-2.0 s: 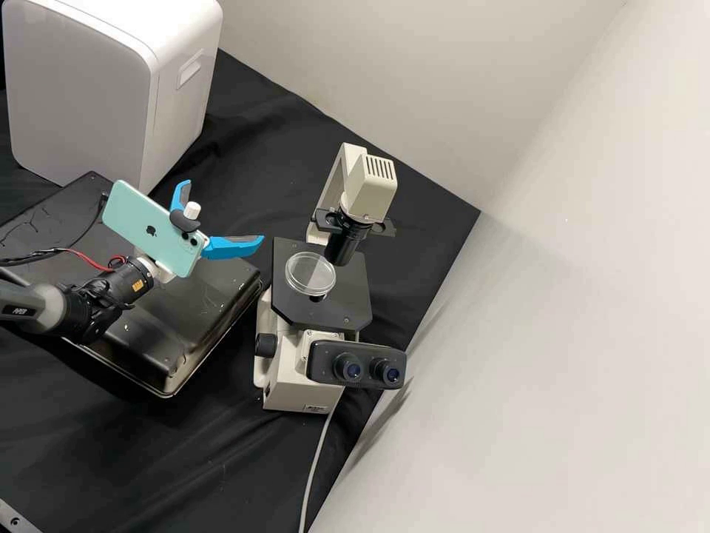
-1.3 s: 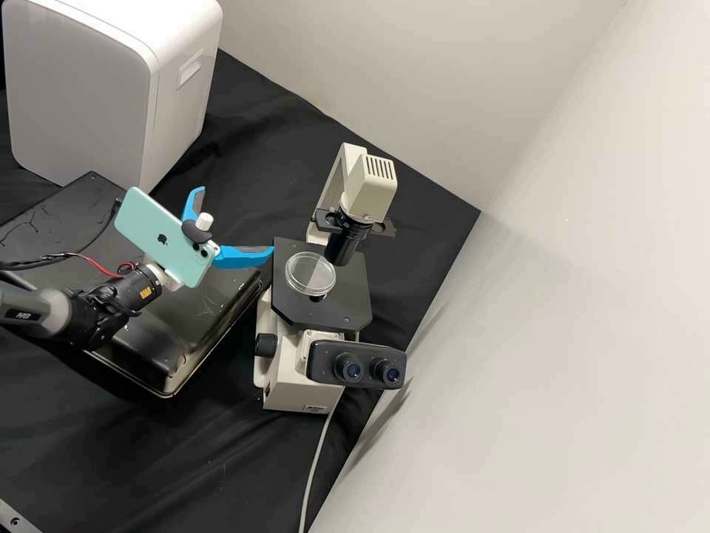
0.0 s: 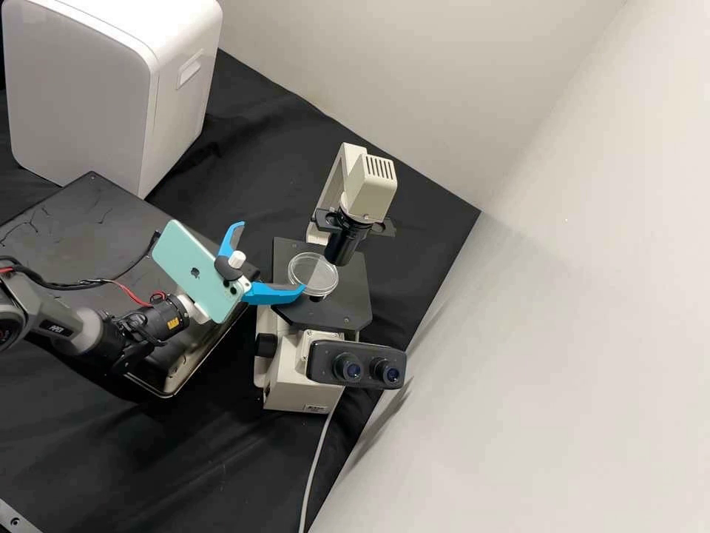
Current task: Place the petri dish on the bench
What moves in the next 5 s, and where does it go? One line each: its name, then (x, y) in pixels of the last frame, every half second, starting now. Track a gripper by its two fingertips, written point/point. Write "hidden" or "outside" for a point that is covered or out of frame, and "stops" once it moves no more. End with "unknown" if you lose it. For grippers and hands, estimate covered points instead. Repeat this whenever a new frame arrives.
blue two-finger gripper: (244, 222)/(305, 285) (255, 226)/(315, 293) (268, 229)/(326, 295) (274, 224)/(332, 289) (283, 224)/(343, 285) (291, 227)/(351, 286) (291, 227)/(351, 287) (299, 229)/(357, 290) stops

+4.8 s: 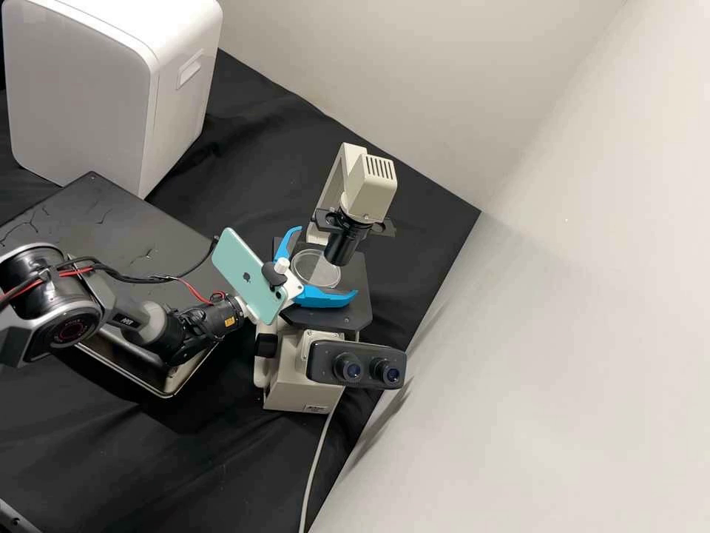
blue two-finger gripper: (301, 228)/(357, 290) (301, 223)/(353, 282) (301, 225)/(352, 280) (301, 227)/(351, 279) (295, 227)/(350, 283) (294, 224)/(349, 285) (287, 218)/(343, 280) (280, 218)/(337, 276) (278, 222)/(336, 275) (276, 222)/(335, 275) (277, 211)/(338, 274)

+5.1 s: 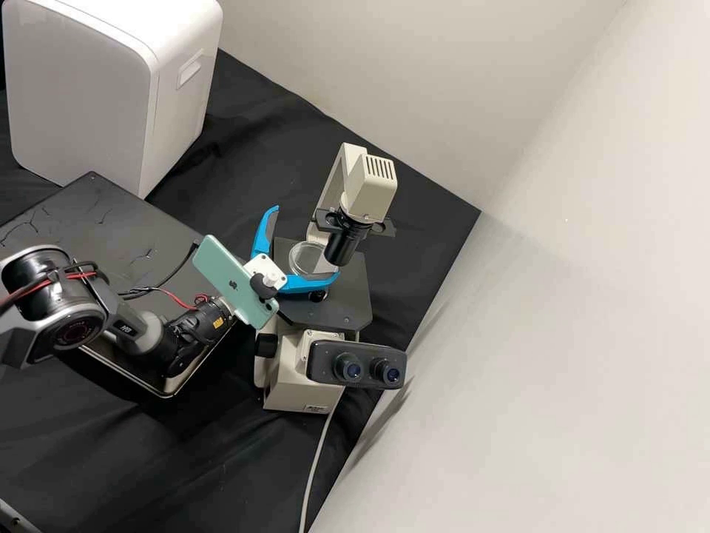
blue two-finger gripper: (278, 207)/(339, 273) (279, 208)/(340, 272) (284, 214)/(341, 274) (289, 221)/(342, 276) (295, 227)/(341, 275) (302, 231)/(337, 269) (308, 235)/(334, 265) (312, 240)/(328, 262) (315, 244)/(332, 266) (315, 258)/(337, 293) (307, 255)/(335, 305)

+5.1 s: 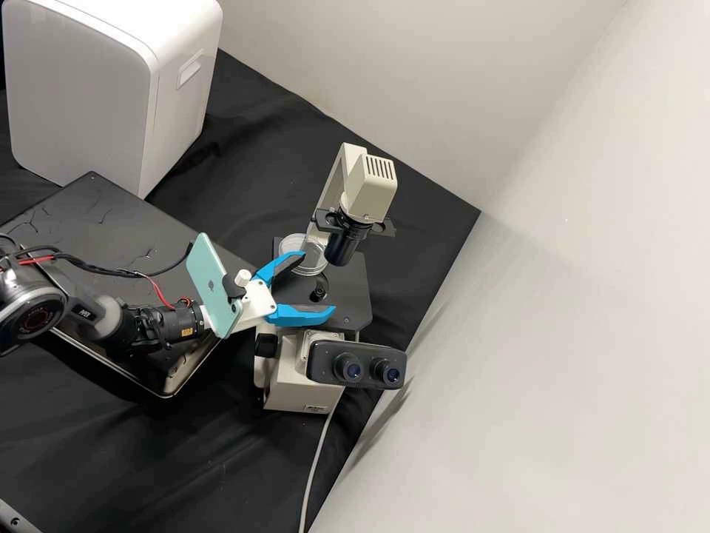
blue two-finger gripper: (305, 254)/(335, 308) (283, 253)/(326, 321) (274, 253)/(320, 323) (268, 255)/(314, 328) (263, 235)/(312, 306) (258, 215)/(311, 284) (259, 219)/(312, 283) (264, 224)/(316, 287) (271, 222)/(323, 284) (276, 220)/(329, 280) (279, 221)/(332, 279)

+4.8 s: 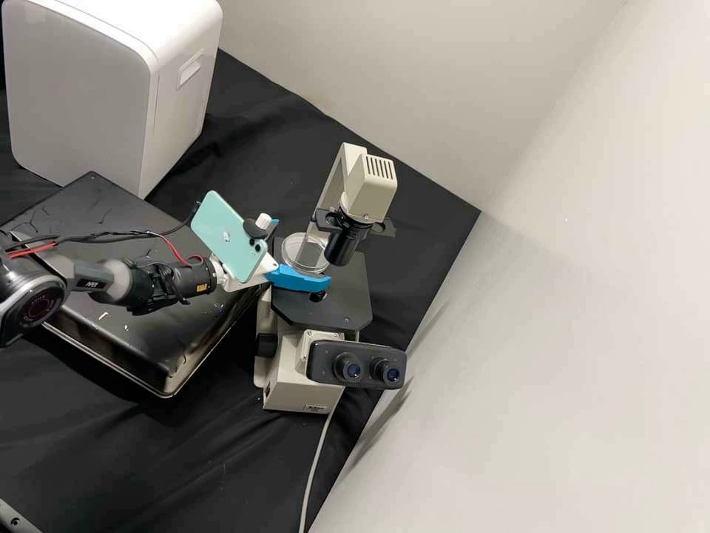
clear petri dish: (306, 253) (306, 253) (306, 253) (306, 252) (305, 249) (301, 248) (296, 250) (291, 251) (277, 269) (246, 257) (209, 229)
blue two-finger gripper: (278, 220)/(332, 279) (279, 222)/(333, 279) (281, 221)/(335, 278) (283, 221)/(335, 272) (285, 222)/(331, 264) (283, 224)/(326, 263) (280, 226)/(321, 263) (278, 229)/(315, 264) (265, 243)/(301, 286) (232, 230)/(272, 275) (190, 202)/(238, 244)

